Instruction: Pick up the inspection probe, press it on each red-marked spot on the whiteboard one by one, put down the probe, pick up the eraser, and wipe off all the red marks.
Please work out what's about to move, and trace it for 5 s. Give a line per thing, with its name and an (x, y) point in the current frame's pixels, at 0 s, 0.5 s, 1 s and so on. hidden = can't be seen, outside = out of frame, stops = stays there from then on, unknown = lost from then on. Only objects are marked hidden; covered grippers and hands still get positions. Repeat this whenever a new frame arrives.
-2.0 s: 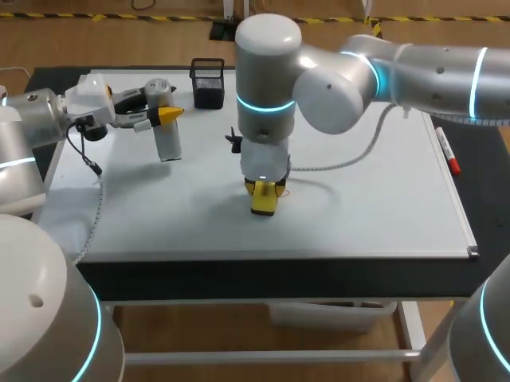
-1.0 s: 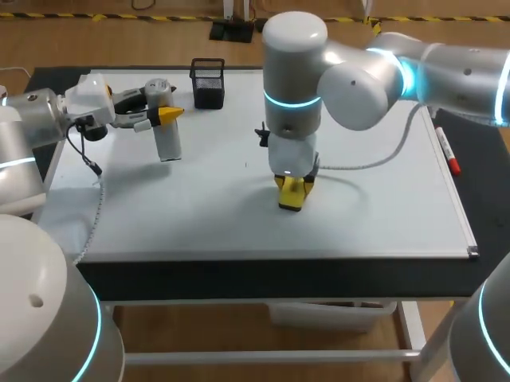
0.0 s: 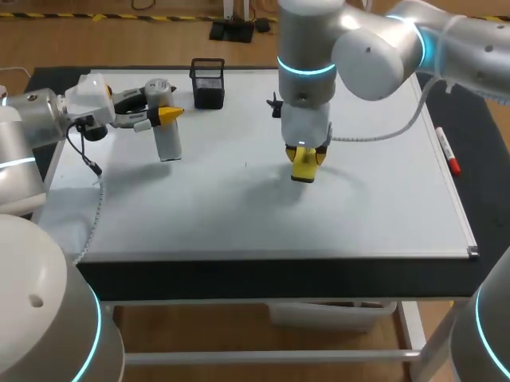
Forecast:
yellow whiteboard eraser: (306, 160) (310, 151) (316, 139) (321, 123) (327, 107) (331, 97) stops
robot's right gripper: (307, 159) (307, 159) (322, 132) (329, 109) (332, 99) (332, 96) (329, 95) (330, 96) (332, 96) (344, 89) (366, 86)

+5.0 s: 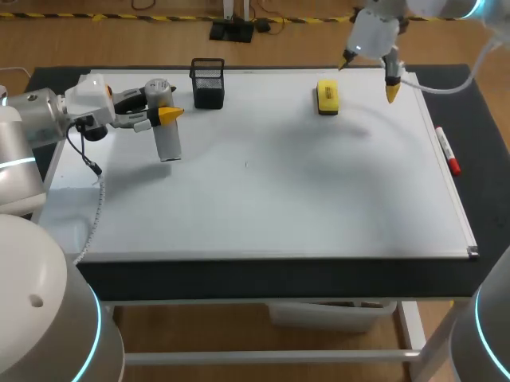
gray cylindrical inspection probe: (164, 120) (164, 120) (164, 120) (164, 120) (168, 104) (175, 80) (187, 40) (198, 26) (202, 32) (204, 41) (205, 50)
robot's left gripper: (171, 98) (172, 98) (172, 98) (172, 98) (173, 95) (182, 55) (196, 13) (208, 2) (211, 8) (211, 18) (213, 30)
robot's right gripper: (366, 86) (387, 83) (400, 81) stops

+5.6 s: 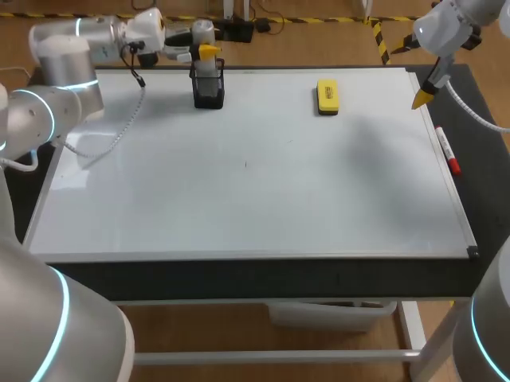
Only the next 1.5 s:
robot's left gripper: (215, 40) (216, 43) (213, 44) (199, 43)

